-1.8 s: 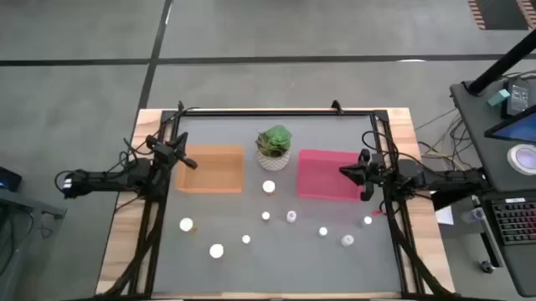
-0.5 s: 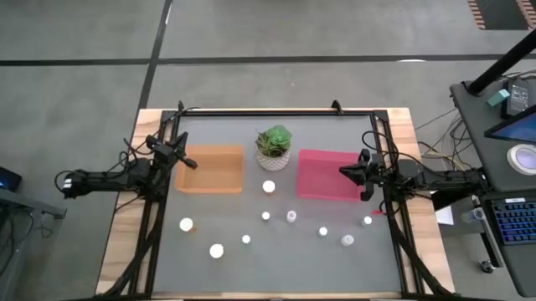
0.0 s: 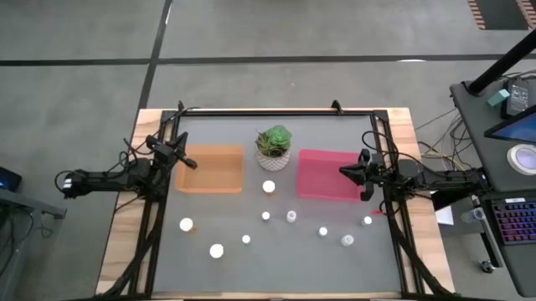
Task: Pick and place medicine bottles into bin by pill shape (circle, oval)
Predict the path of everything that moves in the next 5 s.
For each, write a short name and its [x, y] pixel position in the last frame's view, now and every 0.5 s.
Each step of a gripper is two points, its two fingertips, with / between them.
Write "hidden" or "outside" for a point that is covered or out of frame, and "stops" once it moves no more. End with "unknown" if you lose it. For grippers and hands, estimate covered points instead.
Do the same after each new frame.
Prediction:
robot's left gripper: [188, 134]/[188, 134] [188, 134]/[188, 134] [188, 134]/[188, 134] [188, 134]/[188, 134] [193, 135]/[193, 135] [195, 137]/[195, 137] [211, 133]/[211, 133] [247, 154]/[247, 154] [263, 184]/[263, 184] [267, 213]/[267, 213] [268, 213]/[268, 215]
robot's right gripper: [339, 171]/[339, 170] [339, 171]/[339, 170] [339, 171]/[339, 170] [340, 170]/[340, 169] [342, 166]/[342, 165] [350, 154]/[350, 153] [362, 145]/[363, 144] [364, 144]/[364, 142] [360, 150]/[361, 149] stops

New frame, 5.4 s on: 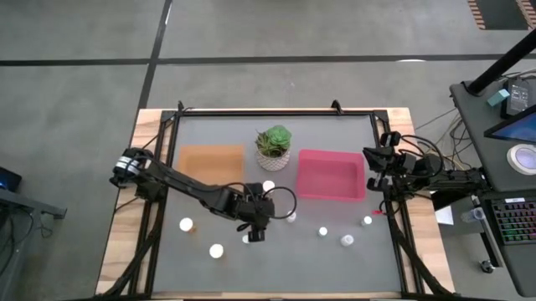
small white-capped medicine bottle: hidden hidden hidden hidden [232, 171] [211, 160] hidden hidden hidden hidden hidden
robot's left gripper: [269, 209]/[270, 221] [267, 208]/[268, 220] [266, 210]/[267, 218] [266, 212]/[266, 217] [248, 183]/[249, 188] [205, 155]/[208, 158] [196, 152]/[200, 154] [194, 153]/[198, 156] [193, 153]/[199, 157] [192, 151]/[198, 155] [208, 141]/[213, 146]

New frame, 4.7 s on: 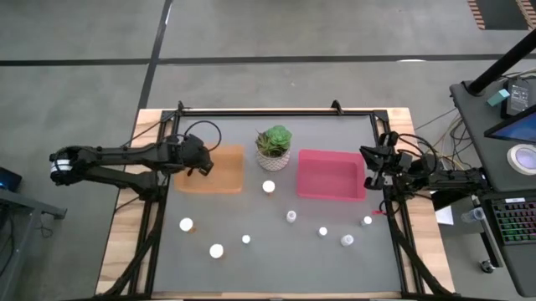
robot's left gripper: [194, 148]/[201, 152] [226, 140]/[231, 147] [243, 143]/[246, 151] stops
robot's right gripper: [356, 150]/[356, 148] [348, 154]/[348, 152] [333, 156]/[334, 155] [314, 167]/[314, 166] [301, 188]/[301, 186] [307, 213]/[308, 212] [325, 237]/[326, 236] [322, 237]/[327, 233] [318, 238]/[328, 230] [316, 238]/[326, 231] [316, 238]/[324, 232]

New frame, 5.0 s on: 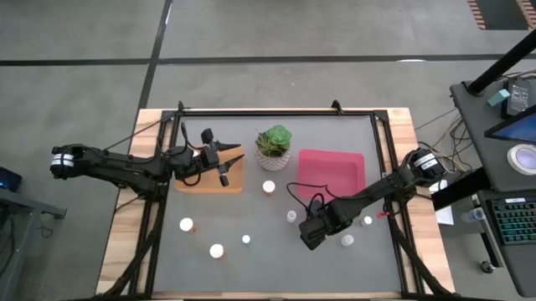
robot's right gripper: [316, 238]/[324, 232] [318, 237]/[322, 234] [310, 231]/[315, 227] [307, 192]/[312, 187] [308, 169]/[312, 164] [316, 165]/[320, 161] [318, 165]/[322, 161] [315, 165]/[318, 161] [311, 163]/[316, 159] [311, 163]/[315, 158] [314, 157]/[319, 152]

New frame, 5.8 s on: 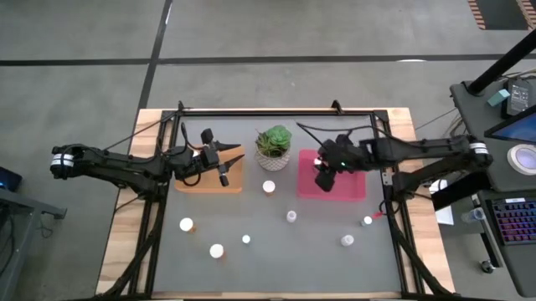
robot's left gripper: [241, 146]/[244, 154] [242, 150]/[245, 158] [244, 156]/[246, 163] [256, 160]/[257, 167] [274, 173]/[275, 178] [268, 187]/[270, 192] [265, 187]/[266, 192] [265, 178]/[269, 191] stops
robot's right gripper: [313, 166]/[316, 159] [315, 172]/[315, 163] [326, 175]/[326, 165] stops

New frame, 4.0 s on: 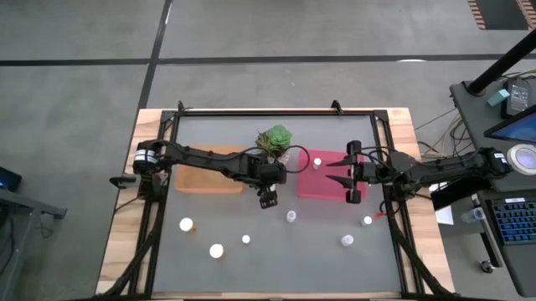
large white-capped amber bottle: [269, 188] [269, 188] [269, 188] [269, 188] [270, 188] [259, 181] [236, 165] [228, 156] [229, 153] [233, 154] [234, 155]
robot's left gripper: [269, 176]/[273, 192] [269, 176]/[273, 192] [268, 178]/[272, 193] [268, 180]/[271, 191] [269, 182]/[271, 192] [259, 174]/[261, 185] [233, 157]/[236, 167] [226, 150]/[230, 160] [225, 148]/[230, 157] [231, 148]/[235, 157] [231, 148]/[236, 158]

